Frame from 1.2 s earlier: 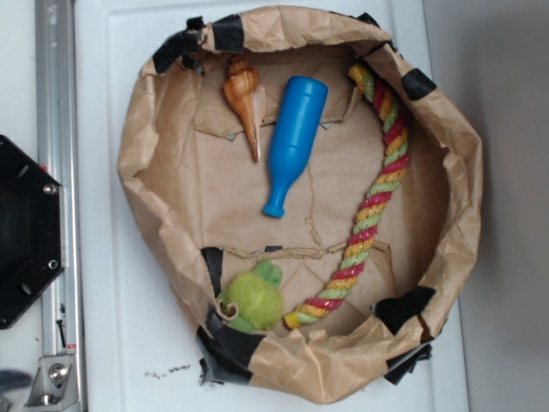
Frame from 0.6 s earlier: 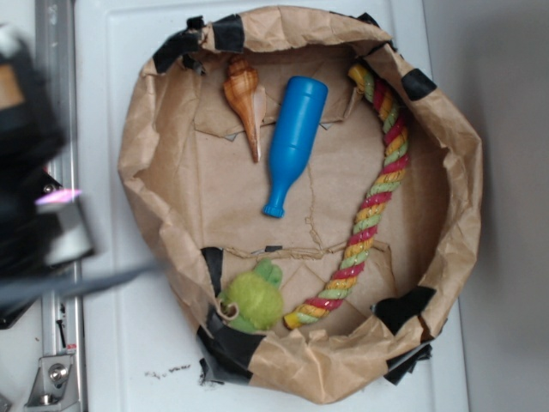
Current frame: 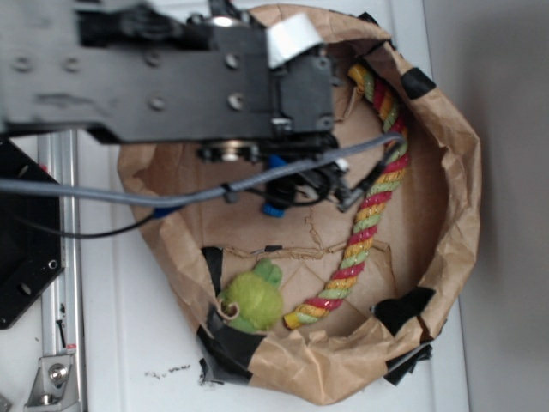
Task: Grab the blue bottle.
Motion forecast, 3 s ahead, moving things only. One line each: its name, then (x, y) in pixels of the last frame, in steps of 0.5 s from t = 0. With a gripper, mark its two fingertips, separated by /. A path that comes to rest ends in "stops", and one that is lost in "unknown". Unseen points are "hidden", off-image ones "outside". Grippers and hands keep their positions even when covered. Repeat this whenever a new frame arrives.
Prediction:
blue plastic bottle: (294, 141) (296, 140) (280, 140) (281, 139) (286, 131) (279, 120) (287, 122)
robot's right gripper: (251, 104)/(311, 170) (309, 149)/(361, 206) (293, 154)/(345, 207) (226, 144)/(282, 200) (267, 121)/(307, 186) (297, 82)/(316, 148) (340, 123)/(349, 193)

